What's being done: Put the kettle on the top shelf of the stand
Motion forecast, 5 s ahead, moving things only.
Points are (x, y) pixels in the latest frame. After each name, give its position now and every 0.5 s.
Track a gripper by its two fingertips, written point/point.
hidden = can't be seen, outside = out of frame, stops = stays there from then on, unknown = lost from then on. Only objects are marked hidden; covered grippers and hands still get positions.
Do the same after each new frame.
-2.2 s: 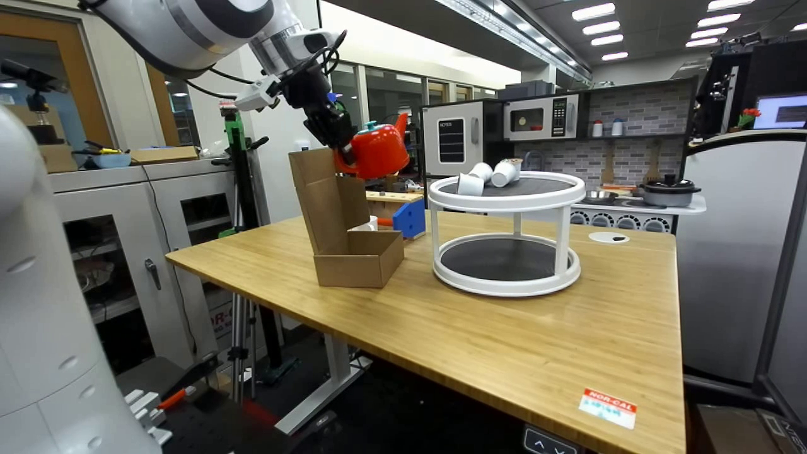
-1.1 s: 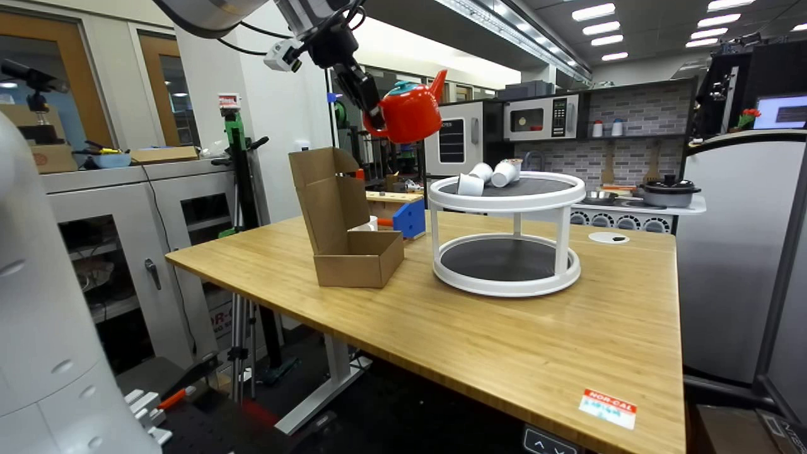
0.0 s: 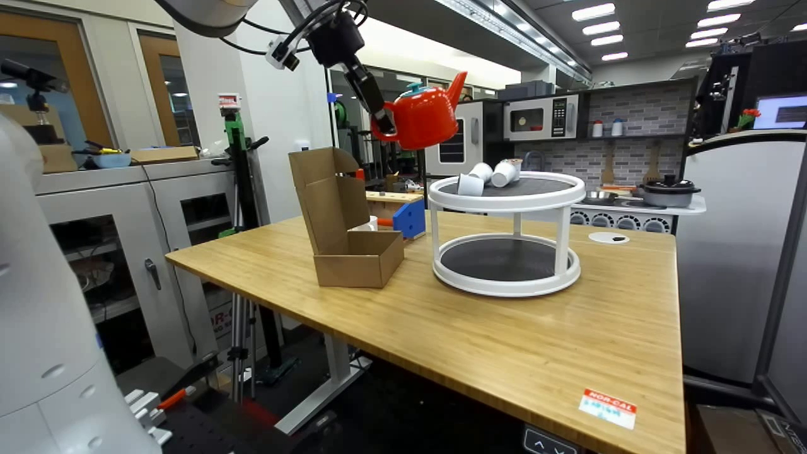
red kettle with teal lid: (421, 117) (390, 139) (380, 136) (372, 128) (368, 125) (370, 129) (395, 141) (428, 147) (442, 135) (459, 136) (469, 141)
gripper: (386, 131)/(384, 130) (357, 150)/(355, 149) (348, 150)/(346, 149) (337, 137)/(335, 136) (336, 138)/(334, 137) (336, 139)/(334, 137) (359, 162)/(357, 161) (403, 159)/(400, 159) (414, 147)/(411, 147) (431, 148)/(428, 148) (440, 154)/(436, 154)

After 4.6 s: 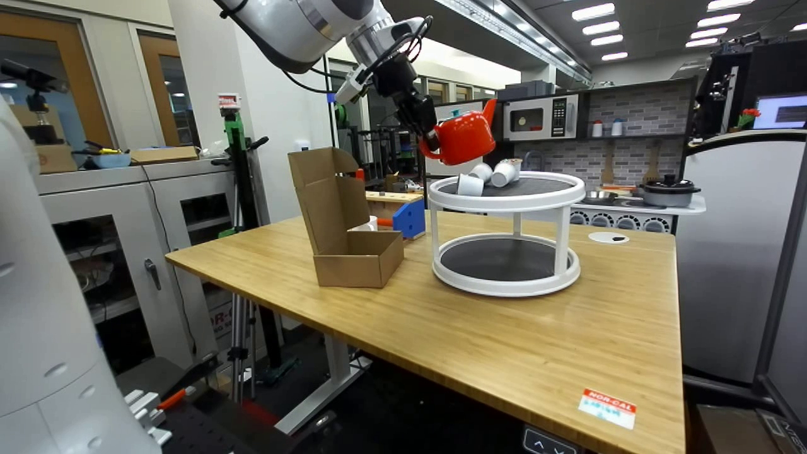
red kettle with teal lid: (463, 136) (470, 142) (484, 146) (487, 148) (484, 146) (492, 148) (504, 153) (512, 157) (514, 161) (516, 164) (518, 168)
gripper: (436, 149)/(432, 150) (440, 155)/(437, 155) (456, 159)/(453, 160) (455, 159)/(453, 159) (450, 156)/(448, 156) (455, 158)/(454, 158) (481, 157)/(480, 157) (479, 171)/(478, 171) stops

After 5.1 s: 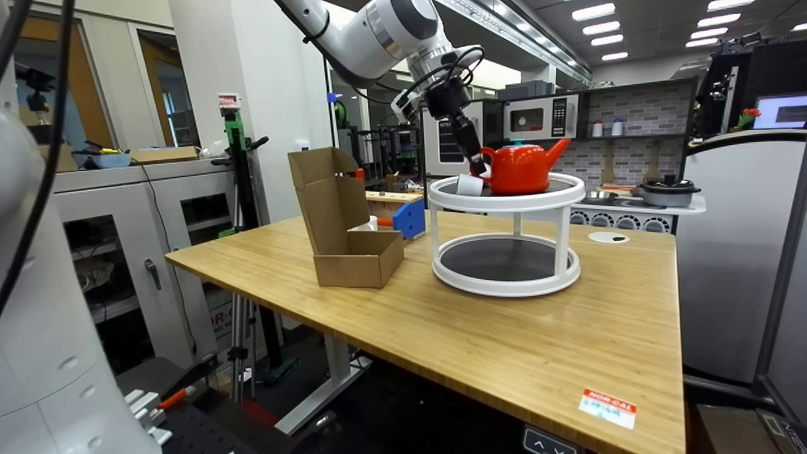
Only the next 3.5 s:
gripper: (481, 174)/(479, 174) (483, 172)/(479, 172) (483, 151)/(473, 154) (450, 116)/(429, 123) (438, 96)/(411, 106) (431, 99)/(407, 102) (430, 99)/(407, 103) unknown

